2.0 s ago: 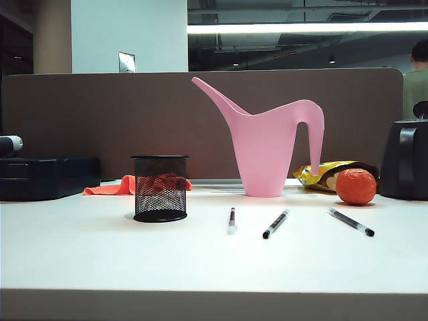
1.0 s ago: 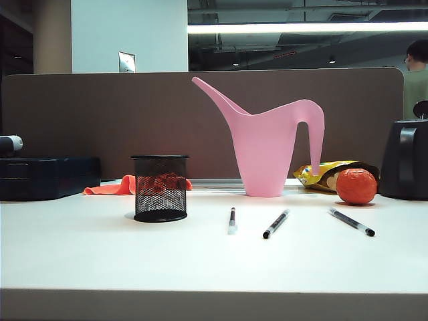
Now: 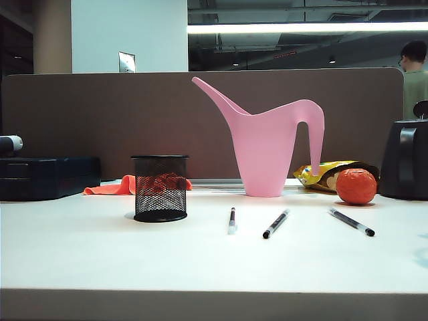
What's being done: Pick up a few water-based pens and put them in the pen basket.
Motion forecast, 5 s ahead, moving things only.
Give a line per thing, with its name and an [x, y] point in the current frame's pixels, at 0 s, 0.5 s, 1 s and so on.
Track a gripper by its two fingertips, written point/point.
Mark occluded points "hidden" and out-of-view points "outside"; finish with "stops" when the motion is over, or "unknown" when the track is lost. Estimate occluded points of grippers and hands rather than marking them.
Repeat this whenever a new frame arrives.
black gel pen with clear cap: [352, 222] [352, 222] [347, 222] [343, 222] [346, 221] [287, 144] [210, 76] [181, 84] [157, 126] [160, 158] [165, 176]
robot's right gripper: outside [345, 137]/[376, 146] [324, 196]/[362, 204] [330, 218]/[347, 221] [336, 218]/[339, 219] [277, 141]/[279, 142] [206, 66]/[208, 68] [179, 79]/[181, 80] [157, 121]/[159, 122] [156, 123]/[162, 127] [189, 87]/[190, 88]

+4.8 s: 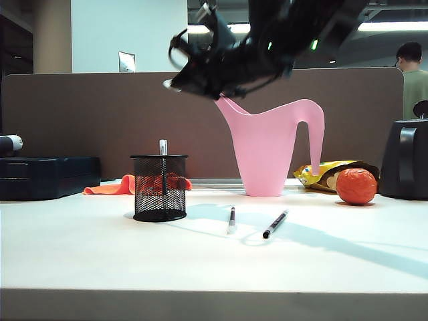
black gel pen with clear cap: [276, 224] [276, 224] [276, 224] [281, 224] [276, 217] [228, 136] [189, 105] [174, 112] [167, 137] [160, 156] [154, 174]
robot's right gripper: [171, 85]/[172, 86] [247, 145]/[249, 145] [256, 194]/[289, 196] [260, 218]/[293, 220] [266, 219]/[270, 219] [225, 132]/[228, 133] [180, 60]/[182, 62] [170, 100]/[172, 101] [165, 115]/[167, 116] [165, 107]/[166, 108] [217, 114]/[219, 115]

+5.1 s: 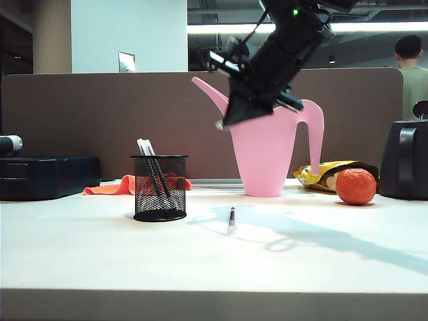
black gel pen with clear cap: [232, 221] [232, 221] [232, 221] [233, 221] [235, 206] [226, 157] [204, 149] [182, 141] [168, 144] [163, 178] [163, 178]
robot's right gripper: [225, 125]/[226, 126] [231, 179]/[254, 184] [225, 213]/[251, 217] [222, 217]/[240, 220] [234, 216]/[237, 217] [212, 142]/[215, 143] [174, 80]/[177, 82] [163, 121]/[166, 122] [161, 126]/[170, 131] [166, 110]/[167, 110] [207, 76]/[208, 77]

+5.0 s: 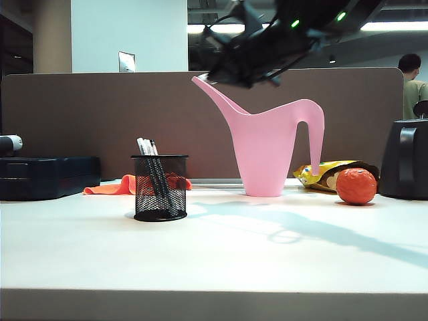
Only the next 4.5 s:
robot's right gripper: [206, 77]/[208, 77] [284, 58]/[286, 58] [383, 38]/[385, 38] outside outside outside outside outside outside outside

